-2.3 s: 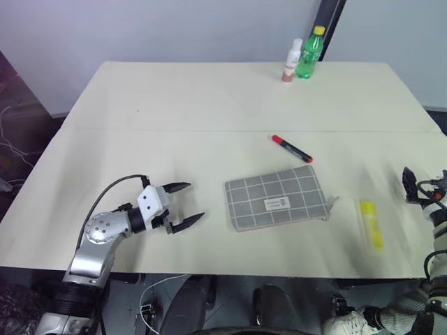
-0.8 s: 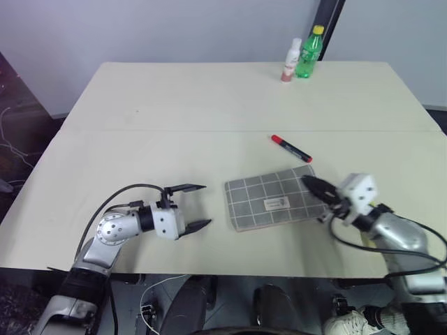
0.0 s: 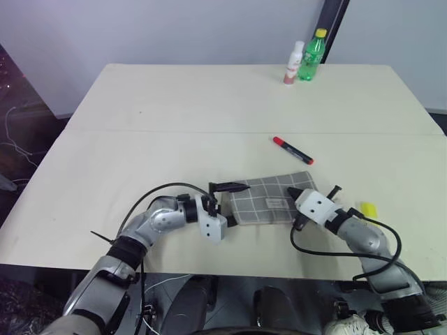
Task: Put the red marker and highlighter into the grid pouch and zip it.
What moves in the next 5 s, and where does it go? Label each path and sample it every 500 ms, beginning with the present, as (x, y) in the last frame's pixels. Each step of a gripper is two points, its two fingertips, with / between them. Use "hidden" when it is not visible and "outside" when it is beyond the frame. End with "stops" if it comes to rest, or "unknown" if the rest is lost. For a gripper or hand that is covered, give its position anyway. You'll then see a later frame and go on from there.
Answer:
grey grid pouch: (274, 200) (271, 196) (263, 182) (260, 174) (268, 174) (275, 175) (269, 171) (265, 169) (267, 172) (271, 175) (275, 180)
yellow highlighter: (372, 225) (372, 225) (372, 225) (372, 225) (372, 225) (372, 225) (372, 225) (371, 225) (345, 212) (317, 202) (316, 204)
left gripper: (251, 186)/(248, 217) (249, 190)/(246, 204) (238, 186)/(236, 192) (233, 183)/(231, 188) (241, 182)/(239, 188) (248, 181)/(246, 187) (241, 178)/(239, 184) (236, 177)/(234, 183) (236, 179)/(234, 185) (239, 181)/(237, 186) (243, 186)/(241, 191)
right gripper: (287, 188)/(290, 193) (281, 187)/(284, 193) (290, 197)/(304, 186) (295, 189)/(307, 180) (265, 189)/(268, 187) (246, 211)/(250, 191) (283, 207)/(302, 184) (329, 216)/(359, 208) (336, 223)/(358, 220) (319, 216)/(330, 205) (320, 217)/(329, 206)

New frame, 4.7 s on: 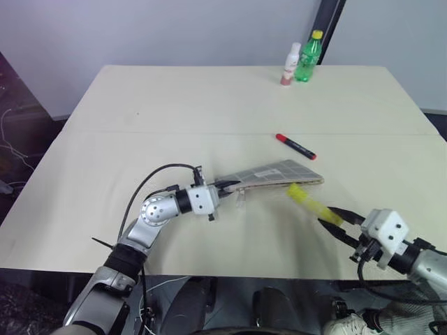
grey grid pouch: (274, 177) (276, 181) (275, 191) (272, 188) (266, 177) (258, 170) (250, 164) (253, 165) (260, 166) (262, 170) (264, 170)
red-capped marker: (296, 147) (296, 147) (296, 147) (296, 147) (296, 147) (294, 144) (293, 142) (307, 168) (289, 181) (260, 178) (255, 180)
yellow highlighter: (315, 204) (317, 204) (287, 202) (280, 191) (268, 179) (259, 172) (250, 165) (256, 165) (263, 167) (266, 170) (267, 171)
left gripper: (241, 181)/(239, 187) (245, 188)/(242, 194) (248, 193)/(244, 198) (245, 186)/(244, 191) (231, 181)/(232, 185) (223, 178)/(225, 182) (216, 174)/(217, 179) (220, 172)/(221, 177) (225, 174)/(226, 179) (228, 177)/(228, 181) (230, 178)/(230, 183)
right gripper: (318, 218)/(327, 207) (321, 216)/(330, 205) (291, 208)/(292, 194) (270, 213)/(281, 174) (316, 161)/(344, 133) (305, 155)/(321, 140) (293, 150)/(298, 147) (318, 181)/(322, 174) (301, 193)/(306, 183) (275, 183)/(277, 174) (260, 185)/(270, 153)

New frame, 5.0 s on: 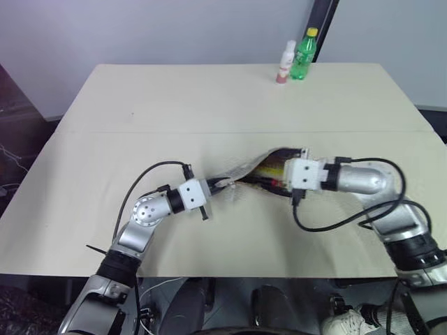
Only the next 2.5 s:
grey grid pouch: (264, 170) (273, 169) (286, 172) (285, 167) (274, 165) (251, 161)
red-capped marker: (255, 180) (262, 172) (279, 178) hidden hidden hidden
yellow highlighter: (267, 171) (283, 167) hidden hidden hidden hidden
left gripper: (230, 178)/(230, 183) (242, 175)/(242, 180) (257, 175)/(255, 181) (256, 168)/(254, 174) (237, 162)/(239, 172) (203, 143)/(215, 167)
right gripper: (260, 185)/(270, 153) (288, 227)/(300, 199) (254, 198)/(266, 187) (263, 179)/(268, 177) (318, 184)/(324, 179) (320, 204)/(335, 188)

